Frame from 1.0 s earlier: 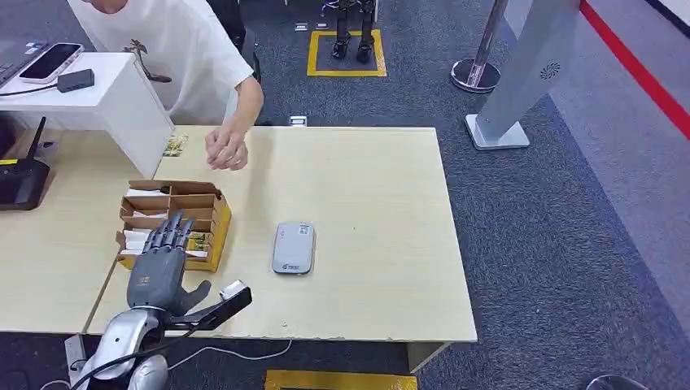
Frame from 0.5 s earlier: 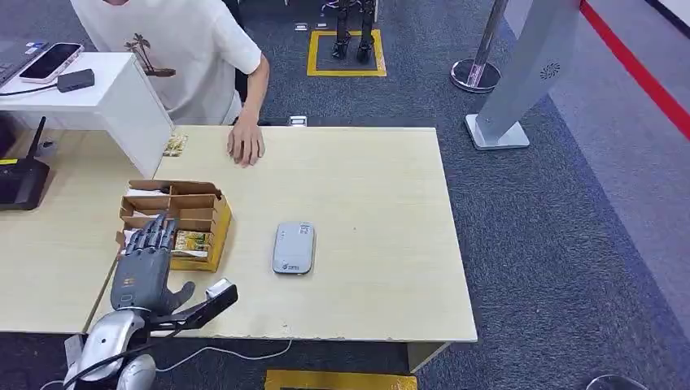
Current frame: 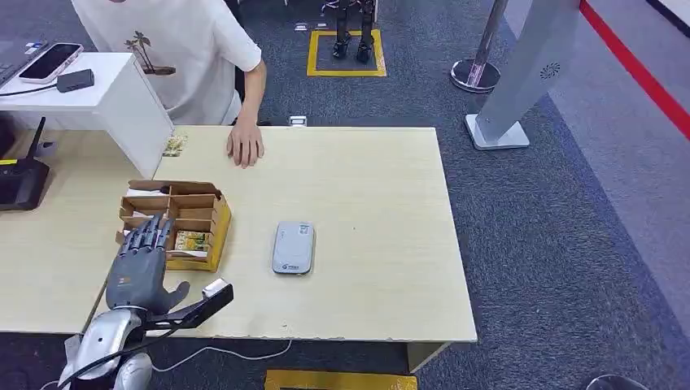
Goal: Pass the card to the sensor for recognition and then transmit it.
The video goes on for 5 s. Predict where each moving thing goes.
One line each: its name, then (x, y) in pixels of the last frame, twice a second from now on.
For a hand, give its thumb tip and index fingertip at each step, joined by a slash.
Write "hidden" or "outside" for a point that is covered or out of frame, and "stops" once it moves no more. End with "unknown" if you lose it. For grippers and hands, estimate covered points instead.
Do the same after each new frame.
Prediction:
grey robot hand: (185, 283)/(169, 220) (176, 283)/(162, 220) (173, 282)/(159, 218) (170, 278)/(156, 215) (169, 275)/(154, 212) (170, 274)/(155, 211) (173, 272)/(158, 209) (177, 269)/(162, 207) (181, 268)/(166, 206) (188, 266)/(174, 204) (189, 266)/(176, 203)

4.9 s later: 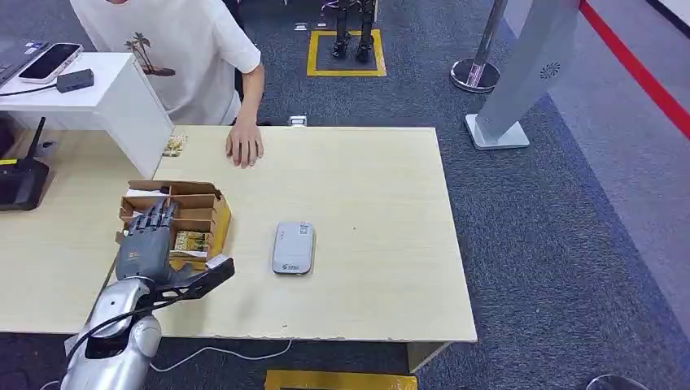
yellow printed card: (192, 241) (192, 241) (192, 241) (192, 241) (192, 241) (192, 241) (190, 242) (186, 242) (182, 242) (173, 213) (168, 206)
grey robot hand: (189, 266)/(176, 203) (190, 265)/(177, 203) (186, 265)/(173, 203) (179, 271)/(167, 208) (177, 275)/(167, 212) (175, 267)/(170, 229) (173, 258)/(172, 239) (171, 253)/(172, 238) (169, 249)/(172, 237) (162, 220)/(165, 209) (159, 214)/(161, 202)
human hand: (227, 154)/(237, 165) (227, 154)/(237, 165) (185, 151)/(194, 179) (174, 160)/(188, 200) (209, 140)/(220, 165) (226, 135)/(234, 150) (218, 150)/(226, 162) (207, 167)/(213, 178) (195, 185)/(201, 194) (195, 183)/(204, 195) (178, 186)/(197, 206)

